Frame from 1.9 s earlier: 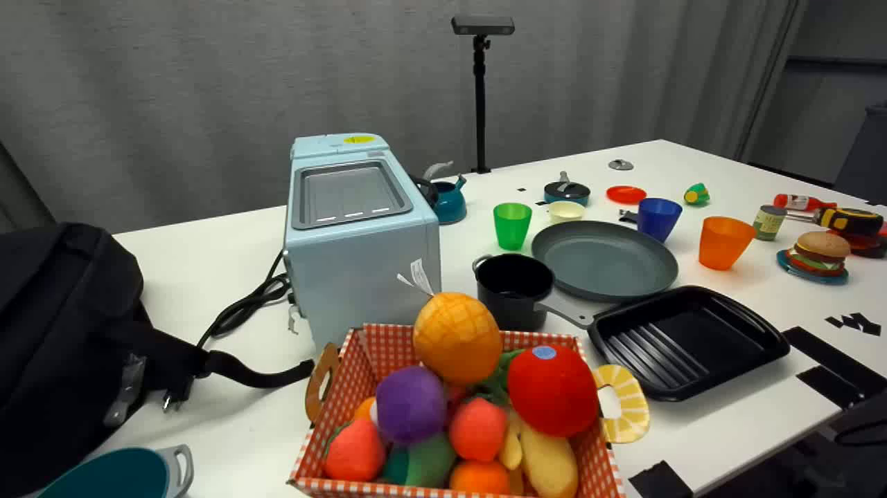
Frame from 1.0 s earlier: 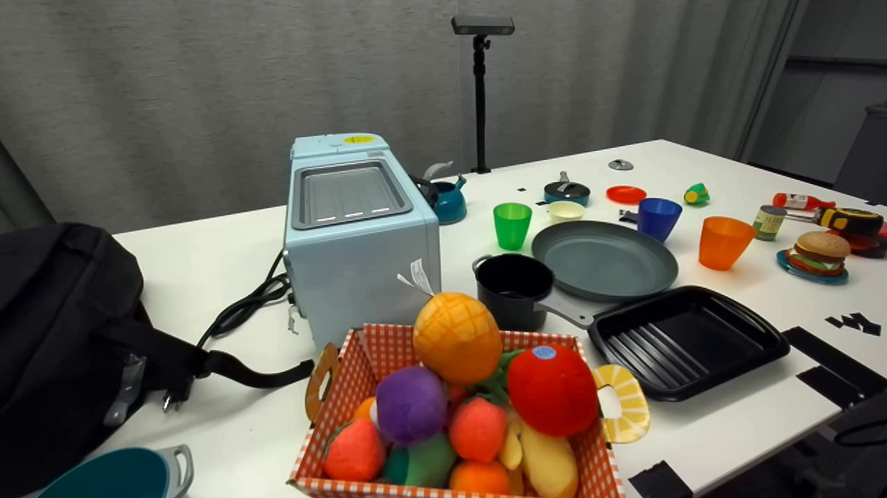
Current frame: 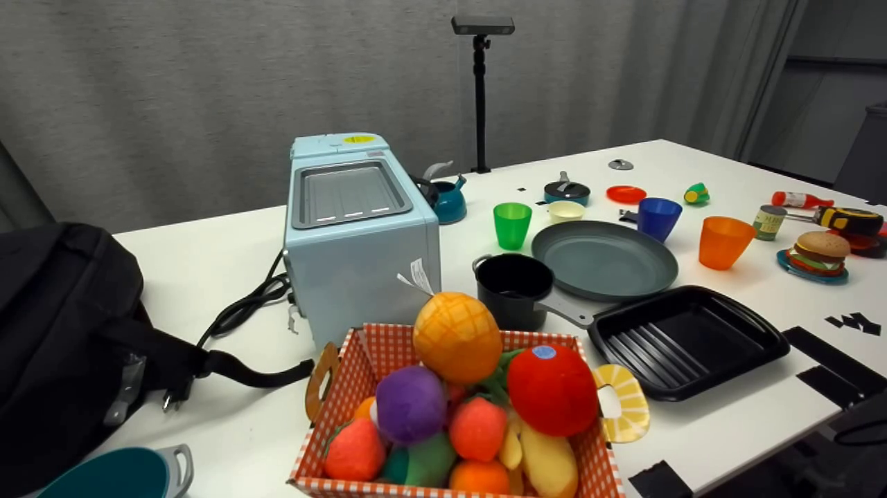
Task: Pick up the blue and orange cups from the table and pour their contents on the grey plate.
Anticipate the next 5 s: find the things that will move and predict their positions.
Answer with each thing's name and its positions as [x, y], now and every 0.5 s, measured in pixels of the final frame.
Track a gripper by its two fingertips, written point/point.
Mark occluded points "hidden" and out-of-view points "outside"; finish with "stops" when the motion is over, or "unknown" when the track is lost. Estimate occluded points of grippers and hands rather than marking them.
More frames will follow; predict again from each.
gripper: outside outside [836, 2]/[786, 1] [809, 8]/[759, 7] [784, 33]/[734, 35] [736, 89]/[686, 95] [710, 116]/[662, 123] [695, 141]/[650, 148] [678, 163]/[635, 171] [680, 177]/[638, 186] [680, 193]/[637, 202]

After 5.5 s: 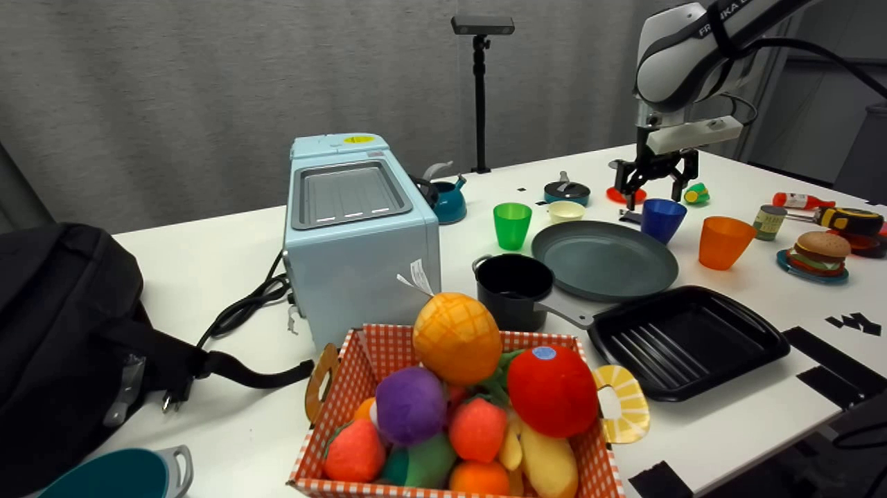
blue cup: [661, 221] [661, 221] [661, 221] [660, 222] [660, 221] [653, 202] [633, 178] [605, 168] [596, 145] [602, 116] [608, 79]
gripper: [675, 200]/[634, 210] [673, 199]/[632, 208] [674, 201]/[633, 210] [677, 210]/[636, 219] [674, 213]/[641, 221] [668, 196]/[635, 202] [644, 162]/[611, 169] [610, 158]/[580, 170] [601, 129]/[573, 138] [614, 101]/[587, 107] [620, 59]/[594, 59]

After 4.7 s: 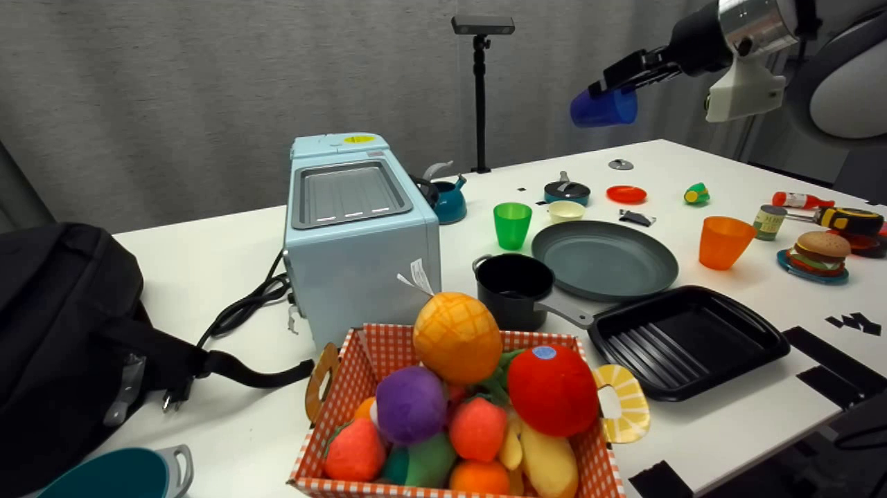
blue cup: [604, 107] [610, 66] [616, 25] hidden hidden hidden hidden [599, 1] [615, 48] [640, 114] [655, 154]
gripper: [617, 90]/[590, 94] [623, 45]/[597, 43] [637, 2]/outside outside outside outside outside outside [631, 36]/[600, 29] [655, 112]/[620, 113] [677, 151]/[640, 156]

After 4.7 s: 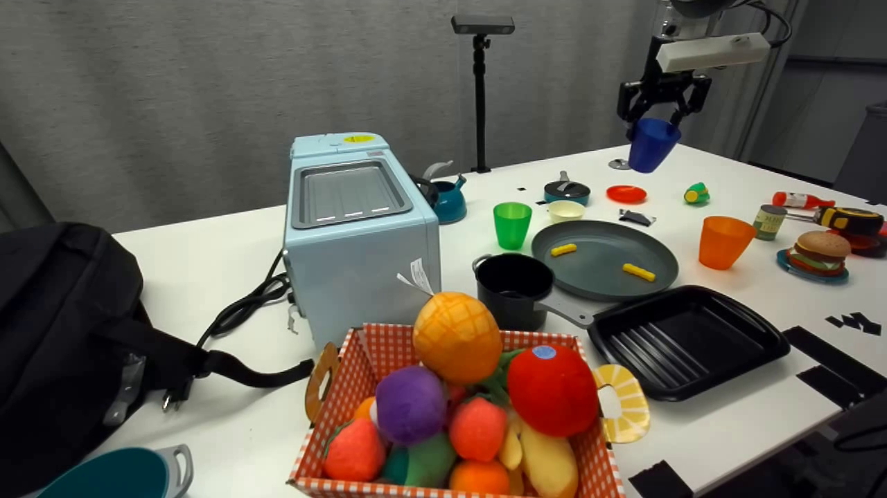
blue cup: [653, 144] [657, 163] [648, 182] [638, 200] [629, 207] [622, 212] stops
gripper: [669, 136]/[633, 140] [674, 155]/[638, 159] [669, 170]/[635, 174] [669, 171]/[626, 177] [668, 167]/[624, 173] [679, 154]/[635, 161] [721, 171]/[675, 182] [734, 200]/[689, 213] [741, 205]/[696, 217] [760, 216]/[714, 229] [760, 204]/[715, 217]

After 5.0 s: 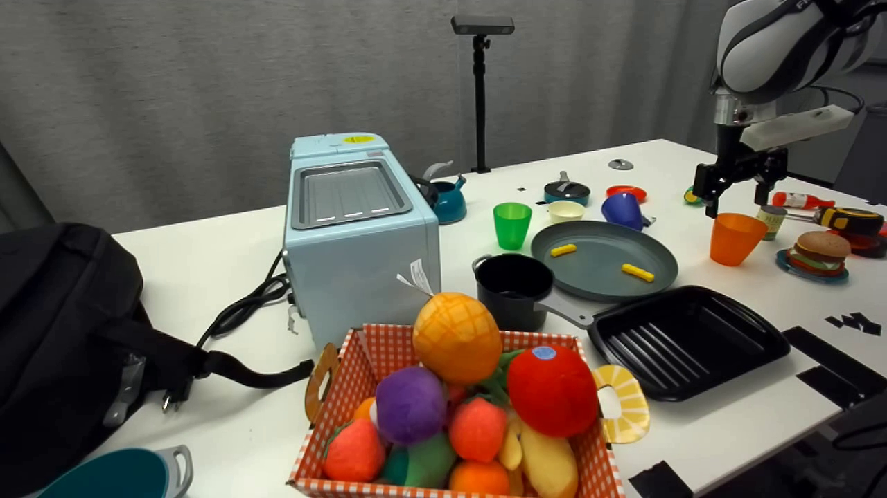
orange cup: [736, 238] [736, 238] [735, 239] [736, 241] [738, 243] [740, 246] [738, 246] [737, 247] [736, 249] [731, 245] [690, 206]
gripper: [760, 204]/[715, 217] [750, 203]/[706, 215] [754, 218]/[710, 230] [753, 224]/[709, 236] [755, 229]/[711, 242] [761, 227]/[716, 240] [761, 227]/[717, 240] [757, 229]/[713, 242] [752, 232]/[711, 244] [745, 230]/[711, 240] [704, 190]/[671, 199]

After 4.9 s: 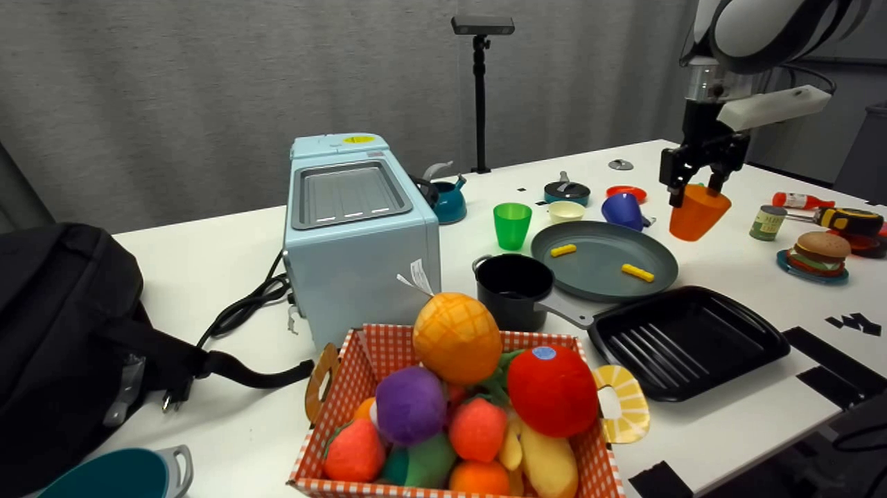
orange cup: [699, 212] [632, 168] [609, 123] [589, 79] [589, 55] [591, 22] [592, 2] [594, 10] [611, 44] [656, 114] [708, 183]
yellow toy fry: hidden hidden hidden hidden hidden hidden [606, 153] [585, 222] [578, 245] stops
yellow toy fry: hidden hidden hidden hidden hidden hidden [613, 114] [607, 246] [604, 290] stops
gripper: [711, 196]/[678, 205] [645, 152]/[614, 161] [599, 113]/[570, 121] [605, 65]/[577, 70] [611, 45]/[583, 44] [617, 12]/[590, 6] outside outside [629, 34]/[598, 26] [675, 104]/[642, 105] [726, 171]/[689, 179]

